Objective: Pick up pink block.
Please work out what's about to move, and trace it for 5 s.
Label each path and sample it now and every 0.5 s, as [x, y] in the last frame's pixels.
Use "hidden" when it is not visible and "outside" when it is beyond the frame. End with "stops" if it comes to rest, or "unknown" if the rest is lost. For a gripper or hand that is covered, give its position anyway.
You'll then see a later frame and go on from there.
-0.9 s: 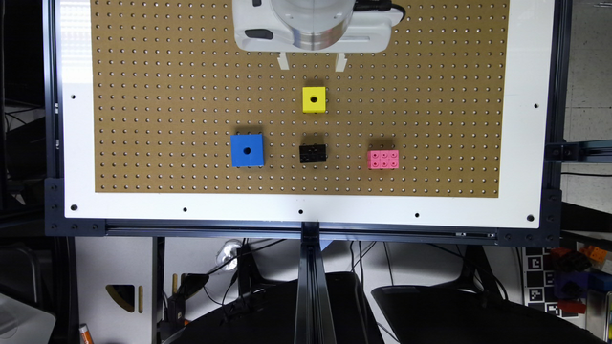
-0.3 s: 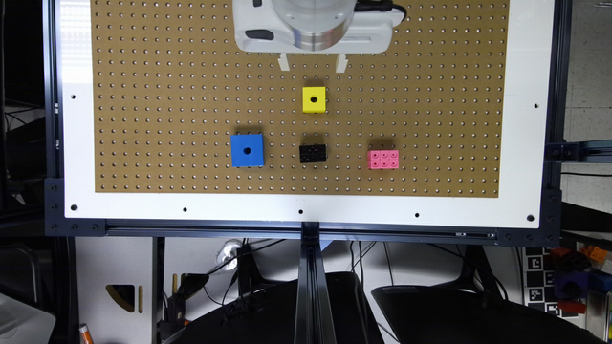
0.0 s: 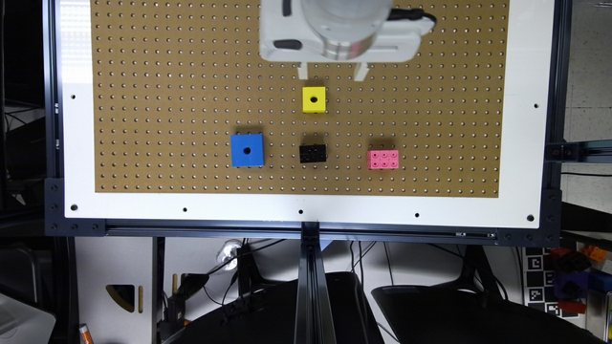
gripper: [331, 72] [367, 112] [383, 129] [393, 146] [391, 149] [383, 152] [389, 158] [389, 158] [386, 159] [383, 159] [393, 158]

